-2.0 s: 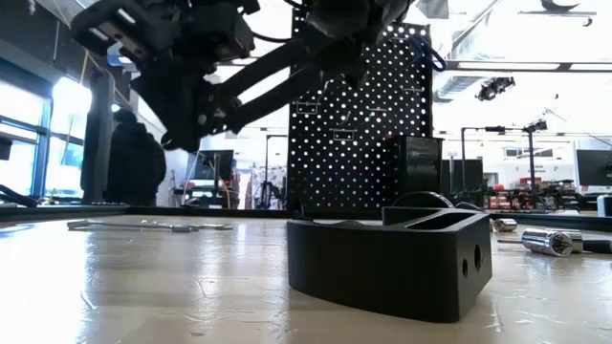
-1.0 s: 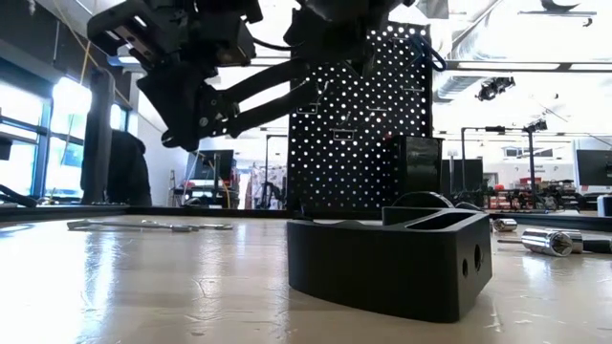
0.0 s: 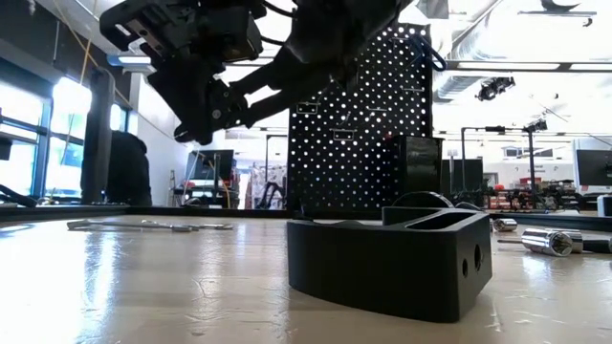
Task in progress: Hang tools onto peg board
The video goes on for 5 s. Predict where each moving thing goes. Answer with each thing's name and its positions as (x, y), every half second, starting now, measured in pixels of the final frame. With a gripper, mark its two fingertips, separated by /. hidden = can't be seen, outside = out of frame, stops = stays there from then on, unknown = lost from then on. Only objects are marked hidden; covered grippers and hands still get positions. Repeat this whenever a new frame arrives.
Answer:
black wire stripper pliers: (259, 95) (268, 96) (286, 95) (314, 32) hidden hidden hidden hidden hidden hidden hidden
robot's left gripper: (204, 140)/(204, 140) (207, 141)/(205, 139) (221, 118)/(206, 108) outside outside outside outside outside outside outside outside
robot's right gripper: (269, 78)/(271, 82) (276, 87)/(277, 89) (297, 80)/(298, 82) outside outside outside outside outside outside outside outside

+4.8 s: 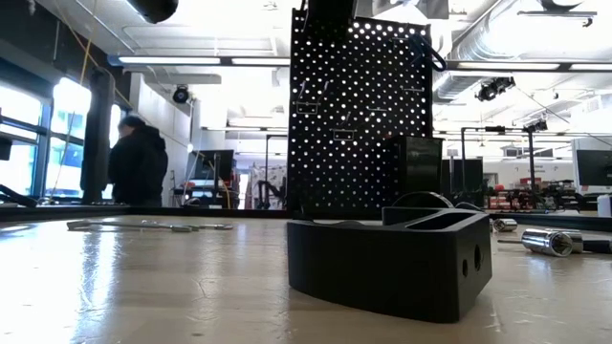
black wire stripper pliers: hidden hidden hidden hidden hidden hidden hidden hidden hidden (373, 36) (368, 90)
robot's left gripper: outside outside outside outside outside outside outside outside outside (377, 40)/(377, 38) (364, 94)/(364, 92)

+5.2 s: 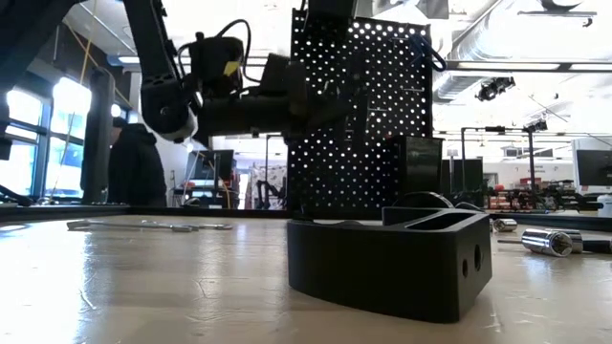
black wire stripper pliers: (354, 102) (351, 113) (349, 123) (345, 126) (342, 130) stops
robot's left gripper: (350, 108)/(350, 107) (344, 126)/(345, 125) (345, 129)/(346, 128) (343, 131)/(344, 130) (338, 136)/(339, 135) (342, 138)/(344, 136) (339, 142)/(343, 140) (330, 152)/(339, 147) (316, 136)/(325, 129) (295, 142)/(299, 133) (292, 136)/(289, 123)
robot's right gripper: outside outside outside outside outside outside outside outside (481, 5)/(483, 11) (512, 5)/(505, 14) (518, 75)/(506, 69)

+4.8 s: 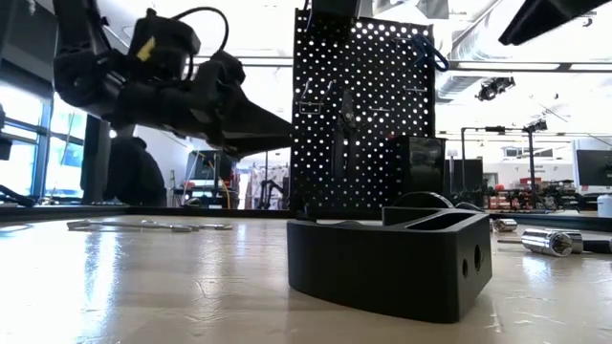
black clamp with knob: (390, 260) (390, 260) (390, 260) (390, 260) (390, 260) (390, 260) (390, 260) (390, 260) (386, 262) (429, 264) (504, 258)
robot's left gripper: (293, 141)/(292, 130) (287, 129)/(279, 113) (271, 128)/(257, 107) (265, 138)/(252, 121) (263, 146)/(252, 129) (263, 147)/(252, 131) (263, 147)/(252, 131) (263, 148)/(252, 131) (262, 148)/(251, 132) stops
robot's right gripper: (513, 46)/(504, 45) (562, 109)/(539, 102) outside outside outside outside/(592, 166) (530, 157)/(478, 152) (456, 157)/(412, 157) (444, 230)/(404, 225) (426, 268)/(386, 253) (407, 264)/(403, 262)

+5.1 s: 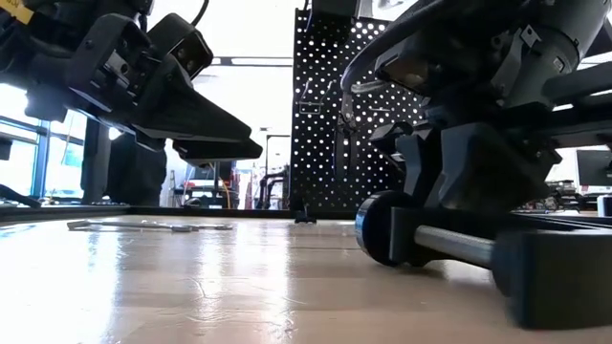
black clamp with knob: (507, 255) (465, 229) (445, 189) (433, 150) (420, 113) (407, 78) (413, 79) (418, 85) (416, 102) (412, 110) (411, 112)
robot's left gripper: (261, 152)/(250, 137) (260, 155)/(248, 140) (259, 155)/(248, 141) (259, 157)/(248, 143) (257, 170)/(247, 162) (260, 180)/(254, 178) (255, 192)/(249, 192) (258, 192)/(254, 191) (258, 191)/(254, 190) (256, 194)/(252, 194) (256, 195)/(251, 195)
robot's right gripper: (406, 264)/(399, 261) (405, 225)/(403, 223) (407, 184)/(406, 182) (417, 144)/(417, 142) (421, 97)/(421, 96) (407, 64)/(408, 63) (417, 65)/(418, 63) (418, 73)/(418, 71) (409, 84)/(408, 82) (405, 94)/(404, 92) (403, 91)/(402, 89)

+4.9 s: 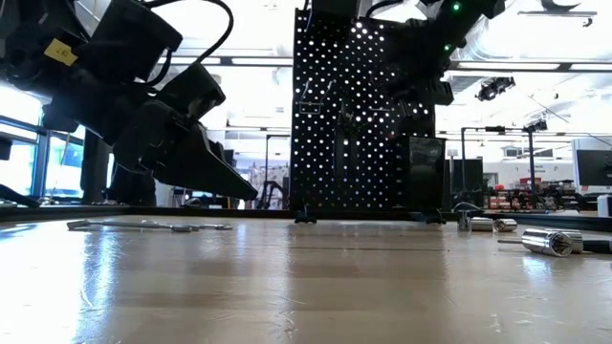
black clamp with knob: (411, 112) (411, 112) (411, 111) (408, 99) (398, 99) (386, 103) (373, 107) (368, 113) (364, 119) (363, 125) (364, 132)
robot's right gripper: (403, 92)/(403, 90) (406, 93)/(406, 91) (405, 96)/(404, 95) (405, 82)/(405, 81) (398, 91)/(398, 89) (378, 107)/(378, 105) (372, 104)/(373, 103) (370, 113)/(371, 111) (366, 107)/(367, 106) (369, 117)/(369, 114) (368, 121)/(370, 115)

